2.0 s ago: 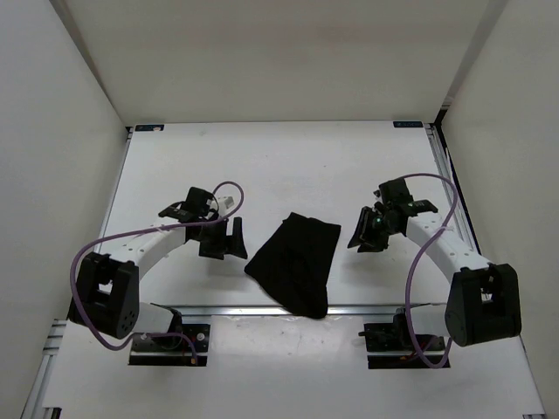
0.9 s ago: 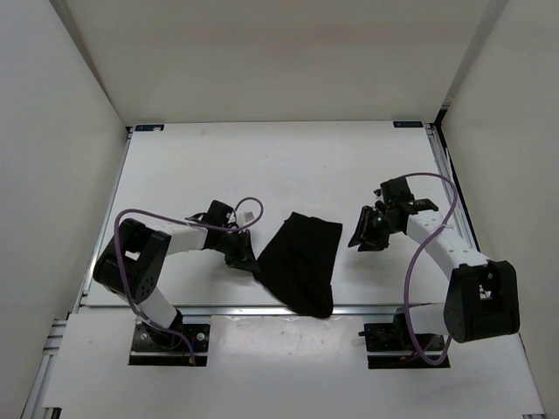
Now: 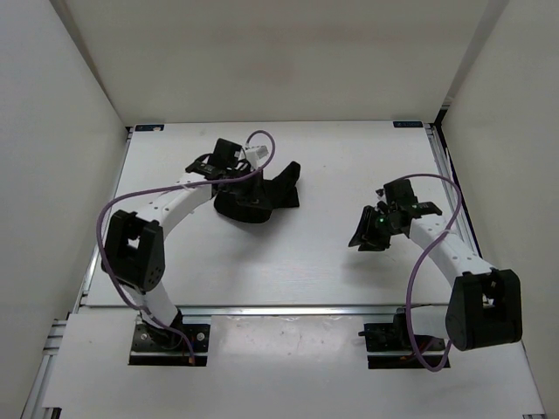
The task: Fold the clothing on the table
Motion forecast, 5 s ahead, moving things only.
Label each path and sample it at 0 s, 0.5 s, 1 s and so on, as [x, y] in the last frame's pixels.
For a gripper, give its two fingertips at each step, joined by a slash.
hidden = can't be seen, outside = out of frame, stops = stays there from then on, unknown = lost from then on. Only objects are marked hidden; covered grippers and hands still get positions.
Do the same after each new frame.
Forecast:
black skirt: [260, 196] [259, 219] [259, 231] [259, 226] [259, 222] [268, 203] [290, 177] [294, 202] [295, 225] [298, 185] [297, 185]
robot's left gripper: [271, 207]/[271, 207] [245, 272]/[245, 272] [236, 218]/[236, 218] [233, 214]/[233, 214] [232, 214]/[232, 214] [232, 204]/[232, 204] [240, 153]/[240, 153] [241, 175]/[241, 175] [242, 182]/[242, 182] [256, 148]/[256, 148] [248, 142]/[248, 142]
robot's right gripper: [350, 245]/[358, 248] [340, 234]/[349, 237] [316, 210]/[325, 212] [305, 207]/[314, 209] [294, 204]/[301, 206] [303, 188]/[303, 188] [326, 150]/[326, 150] [331, 177]/[331, 177] [350, 185]/[350, 185] [348, 153]/[348, 153] [355, 150]/[355, 150]

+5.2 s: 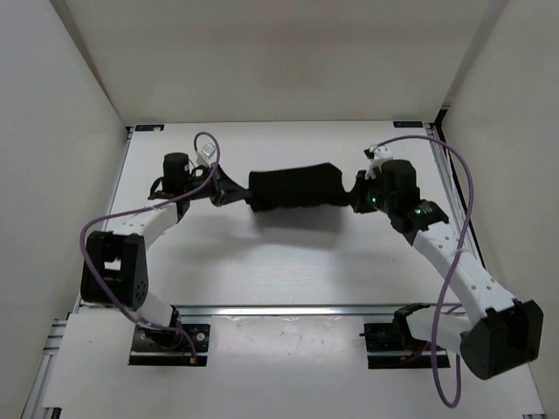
black skirt: [297, 187] [294, 220] [303, 238] [301, 219] [295, 223] [290, 233] [291, 242] [291, 264] [292, 269] [291, 268] [289, 260]
robot's left gripper: [251, 192]/[251, 192] [240, 162]/[240, 162] [264, 185]/[264, 185] [269, 163]/[269, 163] [259, 186]/[259, 186] [253, 204]/[253, 204] [250, 209]/[250, 209] [243, 252]/[246, 252] [237, 250]/[242, 250] [252, 235]/[252, 235] [251, 237]/[251, 237]
robot's right gripper: [347, 196]/[347, 196] [361, 176]/[361, 176] [358, 200]/[358, 200] [356, 178]/[356, 178] [349, 192]/[349, 192] [343, 221]/[343, 221] [341, 228]/[341, 228] [341, 264]/[341, 264] [345, 262]/[348, 262] [331, 257]/[331, 257] [329, 264]/[329, 264]

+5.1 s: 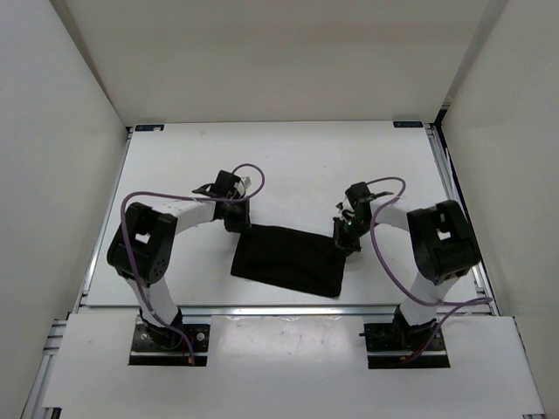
black skirt: [288, 259] [298, 212] [295, 215] [293, 218] [290, 221] stops
robot's left gripper: [252, 232]/[252, 232] [259, 196]/[259, 196] [256, 202]/[256, 202] [253, 203]/[253, 203] [251, 198]/[251, 198] [253, 218]/[253, 218] [250, 235]/[250, 235] [238, 214]/[240, 213] [224, 222]/[240, 212] [237, 222]/[252, 216] [225, 221]/[241, 215]
robot's right gripper: [329, 260]/[329, 260] [332, 205]/[332, 205] [289, 199]/[289, 199] [288, 238]/[288, 238] [309, 228]/[309, 228] [308, 231]/[308, 231] [320, 244]/[320, 244] [340, 216]/[342, 216] [348, 218]/[349, 219] [357, 220]/[358, 221] [356, 222]/[357, 222]

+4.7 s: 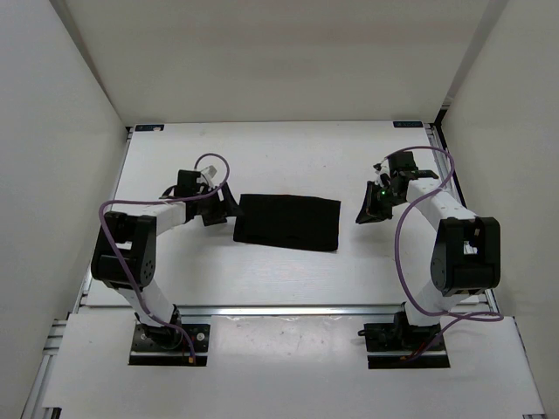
black skirt: [287, 222] [287, 222] [291, 222] [283, 218] [276, 217] [278, 218] [281, 219] [280, 220] [278, 219] [283, 219] [288, 222]
robot's left gripper: [227, 220]/[243, 213] [232, 218]/[245, 212] [252, 219]/[252, 219] [229, 197]/[229, 197] [220, 213]/[235, 203] [219, 211]/[235, 203] [243, 211]/[244, 211] [242, 213]/[242, 213] [241, 204]/[241, 204] [267, 201]/[267, 201] [287, 200]/[287, 200]
robot's right gripper: [358, 221]/[359, 221] [354, 223]/[354, 223] [353, 230]/[353, 230] [348, 233]/[348, 233] [333, 222]/[334, 222] [336, 224]/[337, 224] [337, 225]/[338, 226] [330, 225]/[331, 225] [326, 226]/[326, 226] [320, 226]/[320, 226] [314, 229]/[314, 229]

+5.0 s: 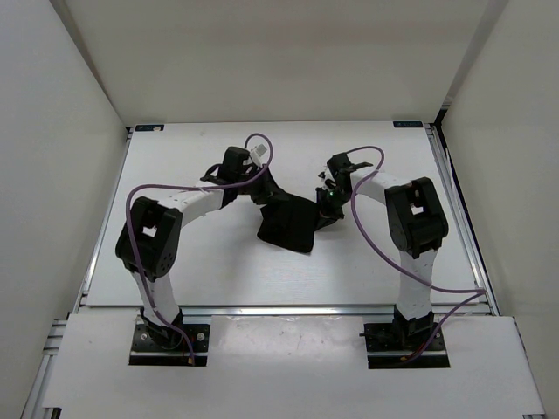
black skirt: [288, 222] [291, 224] [296, 224] [308, 220] [314, 219] [314, 217] [314, 217] [313, 216] [312, 216] [311, 217] [323, 215]
robot's left gripper: [288, 200]/[288, 200] [300, 209]/[300, 209] [304, 219]/[313, 216] [321, 198]/[336, 189] [323, 207]/[338, 199] [288, 218]/[304, 210] [293, 219]/[300, 216] [292, 223]/[292, 223] [286, 225]/[287, 225] [284, 228]/[284, 228] [277, 232]/[277, 232]
robot's right gripper: [314, 229]/[314, 229] [316, 227]/[316, 227] [319, 227]/[319, 227] [333, 224]/[333, 224] [341, 211]/[341, 211] [314, 197]/[314, 197] [310, 219]/[310, 219] [322, 206]/[322, 206] [342, 192]/[343, 192] [296, 198]/[296, 198] [335, 203]/[335, 203]

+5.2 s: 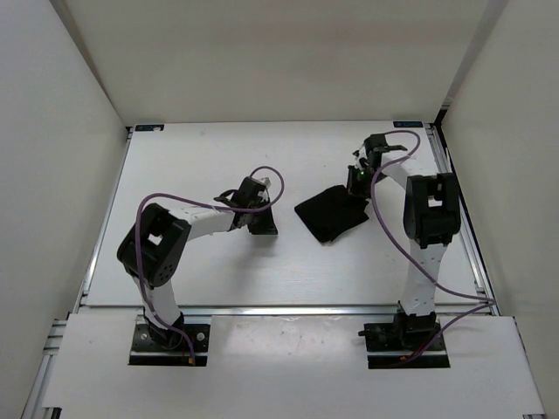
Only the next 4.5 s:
black skirt: [332, 213] [332, 213] [332, 213] [332, 213] [343, 226] [347, 230] [345, 230] [327, 226] [309, 222] [308, 222]
robot's left gripper: [276, 232]/[276, 232] [276, 232]/[276, 232] [274, 233]/[274, 233] [290, 214]/[290, 214] [279, 218]/[279, 218] [296, 207]/[296, 207] [287, 218]/[287, 218] [269, 217]/[269, 217] [261, 220]/[261, 220] [284, 216]/[284, 216]
robot's right gripper: [342, 205]/[342, 205] [349, 215]/[349, 215] [350, 242]/[350, 242] [360, 196]/[360, 196] [362, 242]/[362, 242] [371, 213]/[371, 213] [331, 237]/[331, 237] [317, 250]/[317, 250] [280, 211]/[280, 211] [317, 201]/[317, 201]

